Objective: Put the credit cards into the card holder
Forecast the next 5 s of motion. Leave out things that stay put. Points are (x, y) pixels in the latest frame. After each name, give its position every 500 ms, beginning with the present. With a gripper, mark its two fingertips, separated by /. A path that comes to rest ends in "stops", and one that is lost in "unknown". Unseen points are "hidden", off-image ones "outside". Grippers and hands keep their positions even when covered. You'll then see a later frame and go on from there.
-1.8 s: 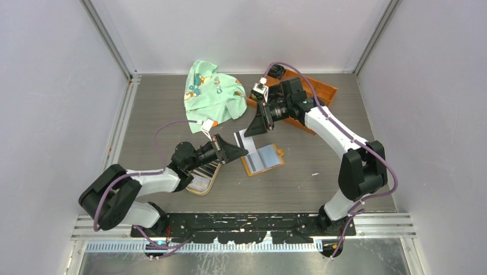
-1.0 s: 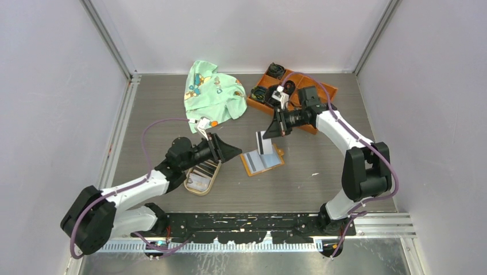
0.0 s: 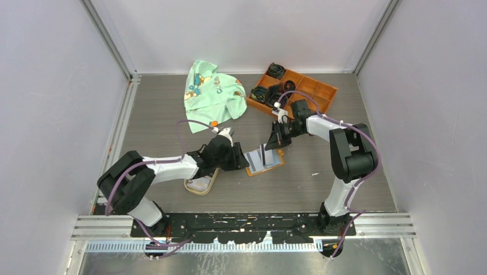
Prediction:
robot's left gripper: (240, 165)/(249, 164) (243, 164)/(251, 163) (244, 163)/(250, 162) (244, 162)/(250, 162) (245, 163)/(250, 162) (245, 163)/(250, 162) (245, 163)/(251, 162) (244, 162)/(251, 162) (261, 156)/(267, 157) (275, 162)/(280, 163) (269, 163)/(274, 164)
robot's right gripper: (266, 149)/(266, 149) (265, 151)/(265, 151) (265, 154)/(265, 154) (266, 155)/(266, 155) (265, 155)/(265, 155) (264, 155)/(265, 155) (263, 155)/(263, 156) (261, 156)/(262, 156) stops

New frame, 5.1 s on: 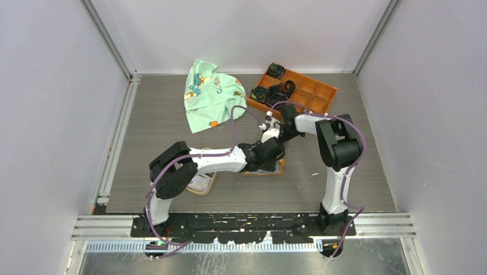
robot's left gripper: (268, 163)/(273, 164) (265, 162)/(270, 163) (262, 163)/(267, 165) (276, 161)/(279, 162) (270, 163)/(273, 163) (268, 162)/(271, 163) (264, 162)/(268, 164) (242, 142)/(247, 143) (245, 152)/(249, 153) (250, 165)/(253, 166) (250, 167)/(253, 167)
robot's right gripper: (259, 156)/(262, 158) (259, 155)/(263, 157) (260, 155)/(266, 156) (260, 155)/(266, 156) (260, 154)/(267, 156) (263, 153)/(271, 154) (270, 149)/(275, 150) (272, 151)/(272, 151) (268, 159)/(269, 159) (265, 159)/(265, 159) (267, 158)/(271, 157)

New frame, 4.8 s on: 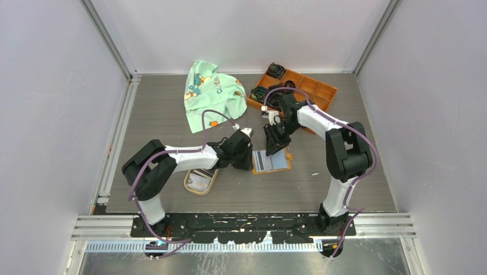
robot's left gripper: (250, 166)/(253, 167) (252, 168)/(255, 168) (252, 168)/(255, 169) (250, 169)/(254, 170) (233, 153)/(243, 157) (195, 160)/(210, 163) (180, 174)/(192, 173) (182, 179)/(195, 178) (185, 181)/(196, 180) stops
robot's right gripper: (267, 155)/(271, 154) (264, 162)/(270, 161) (263, 160)/(267, 160) (265, 157)/(269, 157) (262, 137)/(272, 127) (221, 146)/(225, 134) (207, 160)/(212, 154) (205, 166)/(211, 160) (203, 170)/(208, 165) (202, 173)/(207, 170) (202, 175)/(206, 174)

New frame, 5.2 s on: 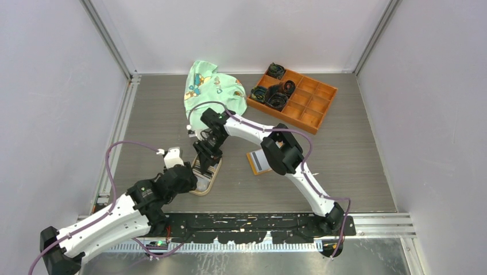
white printed credit card: (208, 161) (208, 161) (210, 159) (212, 153) (219, 142) (237, 136) (241, 135) (242, 138) (243, 144) (249, 157) (259, 162)
robot's left gripper: (187, 180)/(196, 178) (187, 180)/(196, 178) (187, 180)/(196, 178) (189, 179)/(198, 177) (200, 170)/(211, 169) (224, 158)/(231, 160) (235, 137)/(237, 137) (239, 133)/(239, 133) (238, 141)/(239, 141) (246, 155)/(246, 155) (255, 158)/(256, 158)
robot's right gripper: (203, 173)/(206, 171) (205, 168)/(209, 167) (209, 164)/(211, 164) (213, 155)/(213, 155) (221, 145)/(221, 145) (241, 137)/(241, 137) (243, 138)/(243, 138) (244, 139)/(244, 139) (263, 137)/(266, 130) (282, 165)/(282, 150) (289, 172)/(286, 155)

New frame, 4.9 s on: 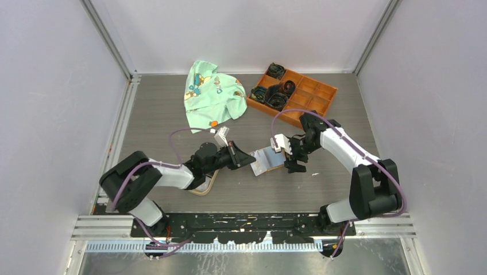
white printed credit card: (259, 163) (262, 160) (264, 160) (264, 160) (264, 160) (265, 160) (266, 160) (267, 160) stops
robot's left gripper: (254, 158)/(255, 158) (260, 153)/(261, 153) (261, 154)/(262, 153) (261, 155)/(261, 155) (260, 156)/(260, 156) (259, 157)/(260, 157) (260, 157)/(261, 157) (262, 157)/(263, 156) (262, 156)/(263, 156) (265, 156)/(265, 155) (266, 155)/(266, 155)

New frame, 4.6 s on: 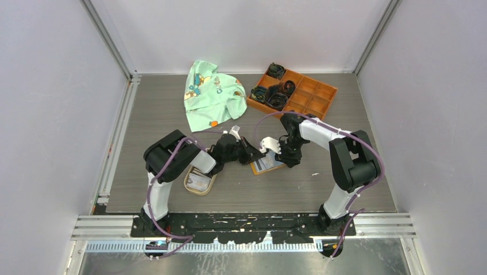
robot's right gripper: (289, 167)/(288, 162) (288, 167)/(288, 158) (262, 164)/(262, 164) (259, 162)/(259, 162) (262, 162)/(262, 162) (268, 160)/(268, 160) (271, 159)/(271, 159) (268, 160)/(268, 160) (267, 159)/(267, 159) (268, 158)/(268, 158) (271, 155)/(271, 155)

